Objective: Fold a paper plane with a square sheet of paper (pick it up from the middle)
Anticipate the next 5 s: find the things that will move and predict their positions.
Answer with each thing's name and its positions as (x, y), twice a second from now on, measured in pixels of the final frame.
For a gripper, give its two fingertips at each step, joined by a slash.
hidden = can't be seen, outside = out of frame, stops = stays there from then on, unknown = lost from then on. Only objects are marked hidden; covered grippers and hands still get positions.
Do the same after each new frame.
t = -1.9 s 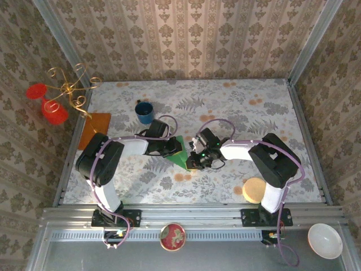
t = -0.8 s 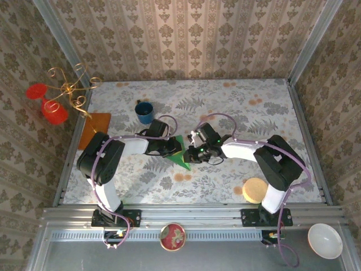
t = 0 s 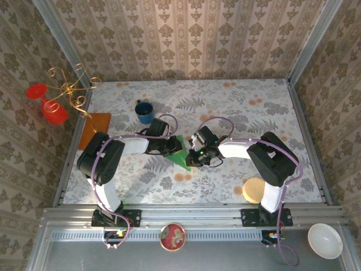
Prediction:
robot's left gripper: (181, 149)/(182, 149) (181, 149)/(182, 149) (179, 149)/(181, 149) (179, 150)/(180, 149) (180, 149)/(181, 149) (180, 149)/(181, 149) (180, 150)/(180, 150) (180, 150)/(181, 150) (180, 151)/(181, 150) (184, 146)/(185, 146) (186, 157)/(187, 156)
robot's right gripper: (187, 164)/(188, 165) (188, 165)/(188, 165) (188, 166)/(189, 166) (188, 165)/(188, 166) (181, 158)/(182, 158) (183, 159)/(183, 159) (187, 164)/(187, 164) (199, 176)/(199, 176) (188, 163)/(189, 163) stops

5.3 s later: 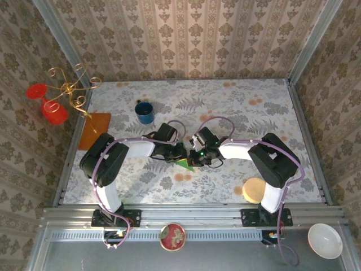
green folded paper: (178, 152) (178, 152) (178, 152) (179, 154) (180, 156) (181, 157) (181, 153) (180, 147) (178, 139) (176, 131) (179, 131)
robot's left gripper: (185, 158)/(186, 157) (179, 151)/(179, 150) (170, 145)/(171, 144) (165, 141)/(165, 141) (160, 135)/(161, 135) (162, 151)/(170, 148) (165, 152)/(173, 148) (165, 152)/(173, 147) (172, 141)/(179, 136) (179, 134)/(183, 132) (179, 134)/(181, 133)
robot's right gripper: (190, 165)/(190, 165) (191, 165)/(191, 165) (193, 166)/(193, 166) (194, 166)/(194, 166) (194, 167)/(196, 167) (190, 151)/(195, 151) (186, 150)/(189, 150) (185, 149)/(185, 149) (184, 129)/(184, 129) (183, 124)/(183, 124) (184, 124)/(184, 124)

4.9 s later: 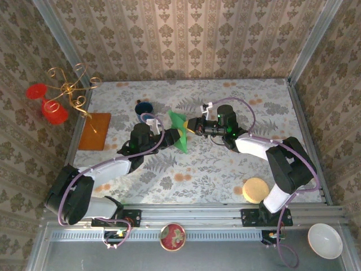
green folded paper: (179, 131) (178, 130) (177, 129) (169, 132) (158, 135) (168, 142) (171, 145) (171, 148) (177, 150) (184, 151) (189, 152)
robot's left gripper: (179, 134)/(182, 133) (179, 133)/(181, 132) (179, 131)/(180, 130) (175, 135)/(175, 135) (164, 137)/(165, 137) (169, 146)/(169, 146) (172, 147)/(177, 150) (191, 152)/(201, 154) (163, 154)/(173, 151) (165, 151)/(174, 148) (181, 158)/(185, 157)
robot's right gripper: (184, 124)/(184, 124) (184, 124)/(185, 124) (185, 124)/(185, 125) (194, 122)/(199, 126) (212, 123)/(219, 127) (228, 131)/(236, 137) (229, 131)/(236, 137) (228, 131)/(236, 137) (217, 135)/(225, 141) (207, 139)/(215, 144) (197, 149)/(204, 154)

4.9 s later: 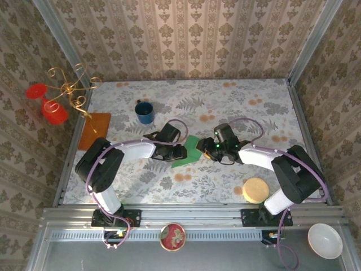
green folded paper: (189, 152) (191, 152) (190, 152) (189, 151) (188, 151) (187, 150) (190, 146) (199, 143) (201, 143) stops
robot's left gripper: (180, 157)/(185, 155) (180, 157)/(182, 156) (180, 157)/(182, 156) (179, 157)/(181, 155) (179, 157)/(182, 155) (178, 157)/(181, 155) (178, 151)/(185, 149) (186, 147)/(196, 153) (193, 148)/(200, 156) (194, 149)/(198, 155) (196, 151)/(197, 153)
robot's right gripper: (198, 147)/(205, 152) (198, 157)/(204, 162) (196, 156)/(200, 160) (196, 157)/(201, 161) (193, 156)/(197, 159) (193, 154)/(195, 155) (197, 148)/(197, 149) (205, 146)/(205, 146) (206, 145)/(206, 145) (206, 145)/(206, 145) (207, 143)/(212, 150)

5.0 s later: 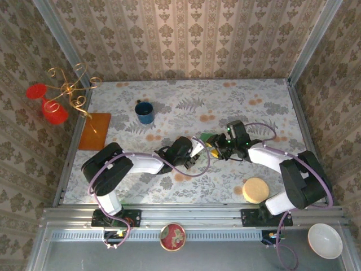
robot's left gripper: (196, 151)/(197, 153) (195, 156)/(196, 158) (194, 156)/(195, 158) (195, 156)/(196, 156) (196, 157)/(197, 157) (196, 157)/(198, 157) (195, 156)/(198, 156) (193, 154)/(193, 154) (194, 156)/(195, 156) (198, 161)/(198, 162) (199, 163)/(200, 163)
robot's right gripper: (208, 143)/(212, 150) (217, 141)/(224, 149) (219, 145)/(227, 153) (211, 152)/(220, 158) (202, 146)/(212, 151) (202, 147)/(212, 152) (202, 148)/(212, 152) (208, 144)/(218, 149) (223, 142)/(233, 148) (226, 141)/(236, 148) (227, 143)/(237, 149)

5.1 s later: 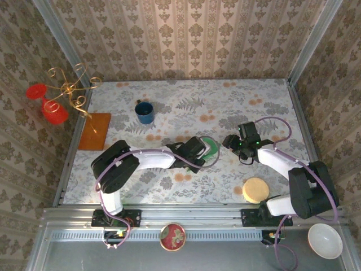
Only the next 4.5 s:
green folded paper: (205, 151) (197, 147) stops
robot's left gripper: (199, 162)/(199, 162) (196, 155)/(196, 155) (195, 155)/(195, 154) (194, 153)/(194, 153) (193, 155)/(194, 155) (190, 155)/(193, 153) (187, 161)/(193, 160) (187, 162)/(191, 161) stops
robot's right gripper: (227, 143)/(237, 149) (218, 142)/(228, 148) (200, 145)/(210, 148) (196, 145)/(206, 147) stops

